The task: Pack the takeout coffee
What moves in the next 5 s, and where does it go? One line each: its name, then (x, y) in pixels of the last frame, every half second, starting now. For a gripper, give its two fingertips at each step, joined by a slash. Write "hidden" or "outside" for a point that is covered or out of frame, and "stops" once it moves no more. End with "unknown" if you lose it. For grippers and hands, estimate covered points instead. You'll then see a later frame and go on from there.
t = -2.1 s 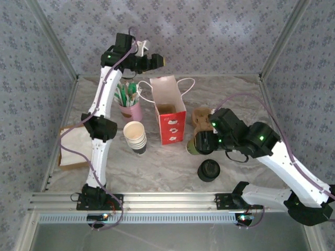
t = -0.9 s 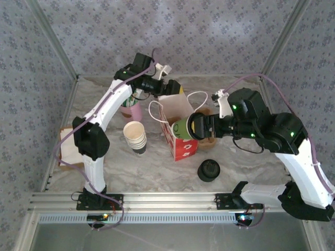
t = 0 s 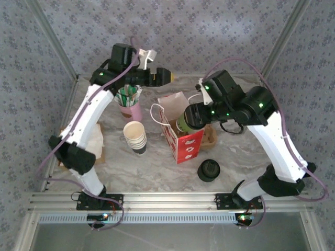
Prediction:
green coffee cup with black lid: (189, 121) (186, 118) (181, 122) (183, 128) (184, 132) (185, 133) (185, 134) (185, 135) stops
robot's left gripper: (160, 80)/(173, 78) (135, 93)/(151, 94) (130, 110)/(145, 111) (131, 114)/(146, 116) (131, 116)/(147, 117) (132, 117)/(147, 119) (133, 117)/(148, 119) (133, 118)/(149, 120) (134, 120)/(150, 122) stops
robot's right gripper: (191, 116)/(205, 112) (183, 112)/(197, 108) (176, 115)/(190, 110) (178, 123)/(191, 117) (178, 127)/(191, 121) (178, 129)/(190, 123) (179, 132)/(191, 126) (180, 134)/(192, 128) (179, 135)/(192, 129) (179, 135)/(191, 129) (180, 138)/(192, 131)

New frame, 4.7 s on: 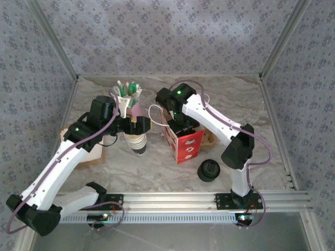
green coffee cup with black lid: (186, 136) (187, 139) (189, 140) (190, 142) (191, 142) stops
red paper bag: (181, 128) (183, 132) (184, 134) (185, 136) stops
robot's right gripper: (179, 136)/(191, 130) (181, 139)/(194, 133) (183, 141)/(195, 134) (184, 142)/(196, 135) (183, 143)/(195, 136) stops

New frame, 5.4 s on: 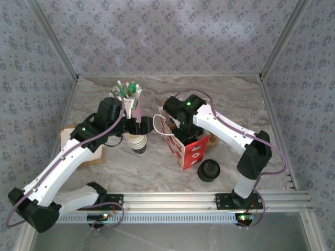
robot's left gripper: (137, 121)/(154, 122) (137, 121)/(154, 122) (138, 121)/(155, 123) (141, 109)/(158, 115) (151, 96)/(168, 106) (159, 89)/(175, 102) (158, 93)/(174, 105) stops

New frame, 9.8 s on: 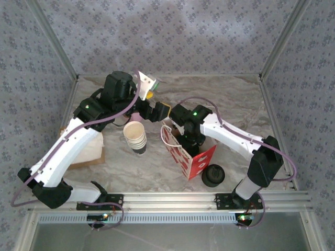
robot's left gripper: (153, 96)/(169, 107) (151, 97)/(167, 108) (149, 97)/(166, 107) (147, 102)/(160, 107) (155, 109)/(164, 112) stops

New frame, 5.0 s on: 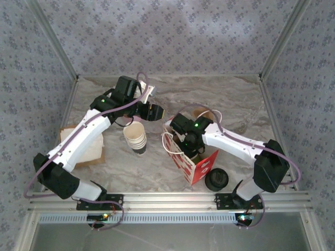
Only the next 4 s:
robot's right gripper: (180, 155)/(192, 148) (181, 157)/(194, 148) (180, 157)/(195, 148) (180, 157)/(195, 148) (180, 157)/(196, 147) (180, 156)/(196, 146) (180, 156)/(196, 145) (179, 154)/(196, 144) (179, 151)/(196, 141)

